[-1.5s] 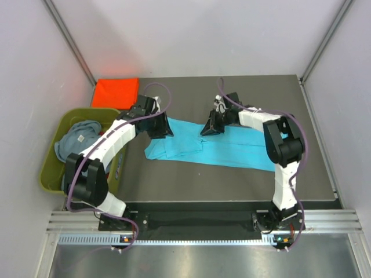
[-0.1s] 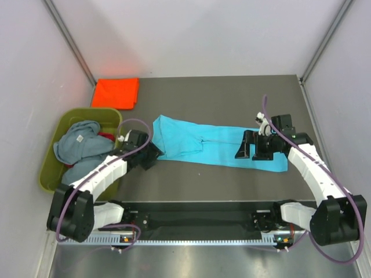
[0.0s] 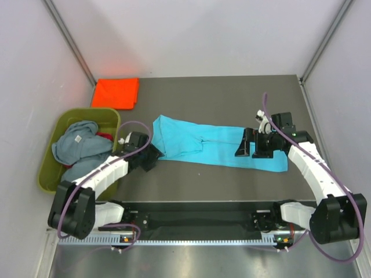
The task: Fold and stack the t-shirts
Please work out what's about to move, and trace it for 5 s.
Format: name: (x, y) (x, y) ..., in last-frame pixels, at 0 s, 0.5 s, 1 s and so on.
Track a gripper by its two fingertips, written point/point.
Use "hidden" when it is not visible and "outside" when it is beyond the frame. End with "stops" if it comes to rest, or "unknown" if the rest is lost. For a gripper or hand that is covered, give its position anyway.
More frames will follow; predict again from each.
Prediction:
turquoise t-shirt: (214, 145) (217, 142) (219, 139) (215, 135) (202, 127) (201, 126) (201, 126) (201, 126) (201, 126) (201, 126) (198, 130)
robot's left gripper: (155, 164)/(163, 155) (159, 157)/(162, 152) (161, 142)/(161, 142) (157, 112)/(157, 112) (150, 98)/(154, 97) (144, 106)/(151, 103) (186, 166)/(195, 160) (212, 177)/(219, 172) (223, 181)/(228, 176) (224, 177)/(225, 176) (210, 180)/(210, 180)
robot's right gripper: (236, 154)/(252, 156) (235, 150)/(251, 151) (234, 151)/(249, 153) (232, 142)/(247, 145) (234, 137)/(249, 140) (244, 143)/(256, 147) (243, 145)/(257, 150) (243, 148)/(257, 152) (242, 152)/(256, 155) (240, 153)/(257, 156) (238, 158)/(254, 161)

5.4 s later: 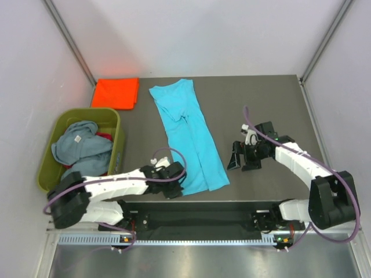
turquoise t-shirt: (189, 138) (184, 143) (184, 143) (185, 145) (185, 145) (185, 145) (185, 145) (185, 145) (189, 139) (191, 137) (191, 137)
robot's left gripper: (181, 194)/(181, 194) (168, 199)/(168, 199) (160, 203)/(166, 200) (164, 178)/(171, 176) (159, 129)/(167, 125) (154, 110)/(163, 106) (151, 108)/(158, 104) (160, 99)/(161, 99) (170, 93)/(170, 93) (169, 92)/(176, 89) (157, 98)/(167, 96)
robot's right gripper: (228, 169)/(241, 170) (216, 187)/(223, 188) (214, 192)/(216, 192) (216, 196)/(218, 196) (207, 132)/(216, 133) (194, 106)/(202, 108) (193, 101)/(199, 104) (195, 101)/(195, 102) (203, 98)/(203, 98) (211, 92)/(215, 95) (219, 115)/(229, 119)

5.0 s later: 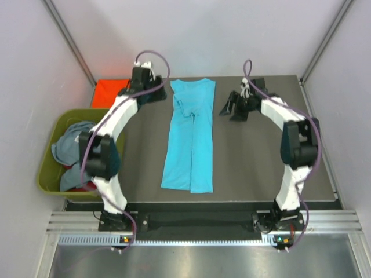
turquoise t-shirt: (191, 137) (191, 137) (191, 137) (191, 137) (191, 137) (191, 137) (192, 136) (191, 127) (191, 121) stops
robot's left gripper: (157, 98)/(167, 96) (156, 162)/(166, 161) (157, 184)/(166, 180) (159, 186)/(164, 184) (163, 185)/(163, 185) (167, 194)/(167, 194) (172, 187)/(172, 187) (174, 140)/(174, 140) (171, 126)/(171, 126) (171, 123)/(171, 123) (170, 118)/(170, 118)
robot's right gripper: (219, 115)/(229, 120) (213, 178)/(221, 180) (208, 188)/(214, 190) (209, 187)/(214, 189) (211, 189)/(211, 189) (216, 193)/(216, 193) (215, 192)/(215, 192) (209, 148)/(209, 148) (211, 131)/(211, 131) (211, 124)/(211, 124) (212, 120)/(212, 120)

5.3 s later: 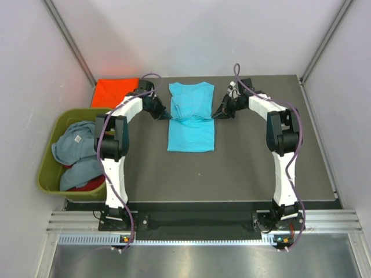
robot's left gripper: (171, 118)/(171, 118) (166, 116)/(170, 113) (175, 121)/(177, 119) (186, 122)/(187, 120) (184, 112)/(185, 111) (171, 111)/(175, 108) (162, 140)/(169, 136) (165, 158)/(171, 150) (167, 153)/(171, 145) (169, 151)/(171, 146) (165, 156)/(170, 149)
robot's right gripper: (212, 118)/(212, 118) (215, 108)/(219, 112) (208, 121)/(209, 122) (195, 124)/(195, 124) (200, 112)/(200, 112) (214, 107)/(220, 112) (217, 132)/(224, 137) (211, 149)/(217, 155) (208, 147)/(212, 154) (209, 147)/(212, 153) (205, 144)/(209, 148)

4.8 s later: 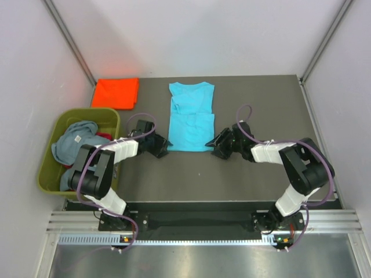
robot's left gripper: (167, 152)/(172, 145) (164, 151)/(170, 146) (176, 140)/(182, 135) (170, 117)/(178, 112) (170, 116)/(176, 113) (171, 116)/(172, 116) (163, 118)/(170, 114) (163, 144)/(169, 140) (167, 156)/(173, 148) (168, 156)/(173, 147) (169, 152)/(172, 145)
robot's right gripper: (207, 144)/(212, 151) (201, 141)/(202, 142) (201, 146)/(202, 147) (208, 113)/(214, 116) (214, 118)/(218, 120) (212, 117)/(213, 118) (215, 110)/(224, 116) (216, 135)/(229, 144) (207, 151)/(211, 155) (208, 148)/(212, 155) (208, 147)/(210, 152)

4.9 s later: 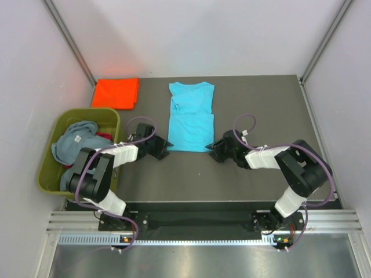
turquoise t-shirt: (191, 118) (191, 118) (191, 118) (191, 121) (193, 137) (194, 149) (193, 146) (193, 137) (192, 132) (192, 131) (191, 128)
robot's left gripper: (168, 153)/(172, 145) (170, 151)/(172, 147) (170, 150)/(171, 149) (170, 154)/(170, 154) (174, 174)/(174, 174) (175, 188)/(175, 188) (175, 160)/(175, 160) (172, 129)/(172, 129) (172, 115)/(172, 115) (172, 114)/(172, 114) (171, 110)/(171, 110)
robot's right gripper: (207, 146)/(210, 152) (209, 147)/(211, 152) (211, 149)/(211, 149) (213, 152)/(213, 152) (220, 171)/(220, 171) (217, 188)/(217, 188) (220, 168)/(220, 168) (215, 131)/(215, 131) (212, 117)/(212, 117) (211, 116)/(211, 116) (209, 111)/(209, 111)

